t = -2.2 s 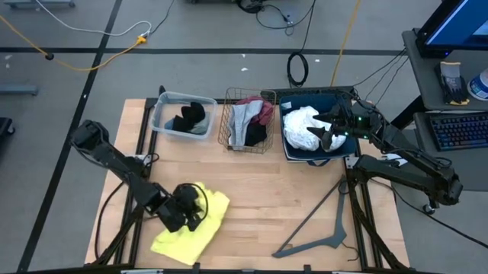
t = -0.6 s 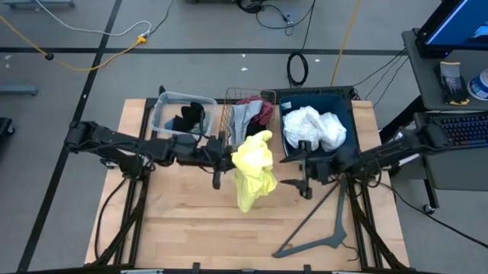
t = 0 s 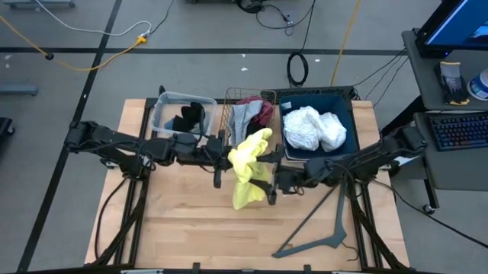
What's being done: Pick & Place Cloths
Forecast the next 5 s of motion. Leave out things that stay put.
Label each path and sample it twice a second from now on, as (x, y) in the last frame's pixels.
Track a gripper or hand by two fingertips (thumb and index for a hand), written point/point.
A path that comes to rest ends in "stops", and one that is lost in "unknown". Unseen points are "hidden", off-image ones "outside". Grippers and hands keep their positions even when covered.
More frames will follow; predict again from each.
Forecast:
yellow cloth: (250, 168) (249, 171) (250, 168) (258, 153) (283, 126) (315, 96) (322, 90) (326, 89) (330, 89) (331, 91) (332, 95)
robot's left gripper: (248, 160)/(248, 161) (247, 165)/(247, 166) (247, 163)/(247, 166) (244, 154)/(243, 166) (234, 151)/(233, 168) (230, 156)/(230, 173) (227, 165)/(227, 183) stops
robot's right gripper: (246, 177)/(249, 159) (245, 167)/(249, 153) (248, 161)/(249, 158) (263, 147)/(265, 144) (292, 119)/(295, 117) (324, 92)/(327, 90) (326, 85)/(329, 83) (333, 84)/(336, 82) (338, 83)/(341, 81) (338, 85)/(342, 84) (338, 89)/(341, 87)

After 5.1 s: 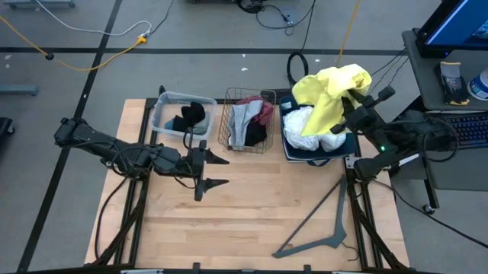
yellow cloth: (332, 96) (338, 98) (328, 113) (322, 121) (318, 130) (317, 134) stops
robot's left gripper: (230, 163)/(229, 181) (230, 165)/(229, 182) (230, 166)/(229, 184) (230, 166)/(229, 184) (229, 167)/(228, 185) (229, 167)/(228, 185) (229, 167)/(227, 185) (228, 166)/(227, 184) (229, 166)/(226, 183) (223, 167)/(218, 182) (204, 167)/(198, 183)
robot's right gripper: (340, 89)/(343, 87) (345, 91)/(348, 89) (333, 104)/(335, 102) (325, 105)/(327, 103) (316, 117)/(318, 116) (312, 130)/(313, 127) (311, 133)/(316, 125) (312, 131)/(319, 120) (318, 138)/(325, 126) (318, 133)/(326, 121) (325, 132)/(330, 122)

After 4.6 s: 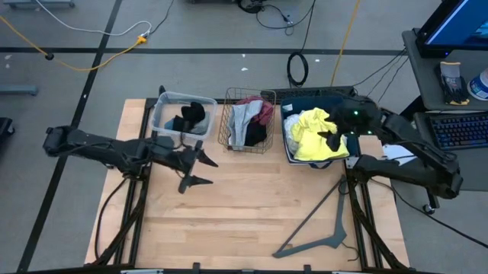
robot's left gripper: (219, 167)/(214, 183) (202, 167)/(195, 183) (196, 166)/(191, 181) (197, 157)/(195, 172) (197, 152)/(196, 167) (197, 152)/(195, 167) (197, 150)/(196, 165) (196, 150)/(195, 165) (196, 148)/(195, 163) stops
robot's right gripper: (318, 133)/(325, 121) (328, 132)/(331, 124) (341, 136)/(341, 136) (334, 144)/(334, 144) (320, 151)/(320, 151) (311, 165)/(311, 165) (307, 184)/(307, 184) (311, 186)/(311, 186) stops

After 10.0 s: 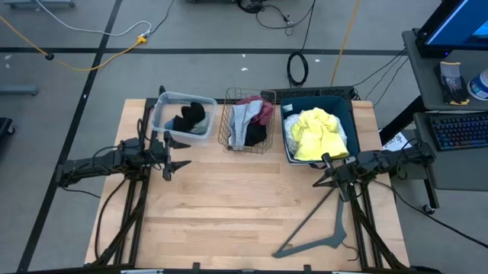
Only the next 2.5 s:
blue-gloved hand: outside outside (438, 272)/(431, 266) (437, 244)/(429, 237) (438, 222)/(431, 215) (440, 205)/(434, 199)

